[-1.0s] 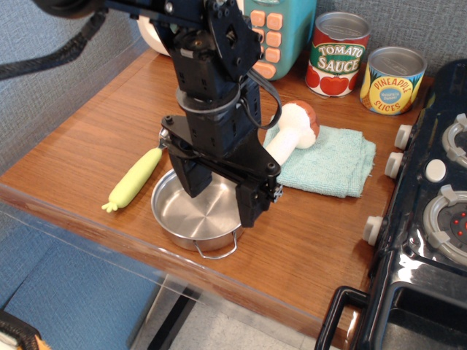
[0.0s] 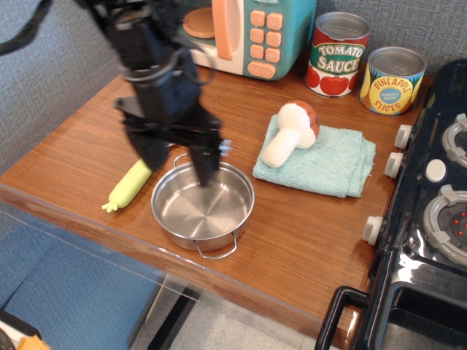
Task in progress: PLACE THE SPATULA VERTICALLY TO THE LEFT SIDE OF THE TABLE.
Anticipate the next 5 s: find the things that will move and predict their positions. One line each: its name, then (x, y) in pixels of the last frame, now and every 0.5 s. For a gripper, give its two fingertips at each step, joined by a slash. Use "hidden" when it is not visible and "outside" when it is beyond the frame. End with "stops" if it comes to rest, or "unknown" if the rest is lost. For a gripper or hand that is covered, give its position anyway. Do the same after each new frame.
metal spoon with green handle: (144, 166) (144, 166) (144, 166) (145, 166) (146, 166) (144, 138) (135, 112) (123, 107) stops
black robot gripper: (155, 169)/(205, 184) (115, 170)/(161, 183) (94, 175)/(140, 189) (105, 182)/(147, 195) (123, 181)/(150, 190) (124, 152)/(148, 158) (115, 125)/(136, 131) (104, 119)/(124, 127) (104, 117)/(128, 124) (112, 105)/(142, 118) (118, 93)/(151, 109)

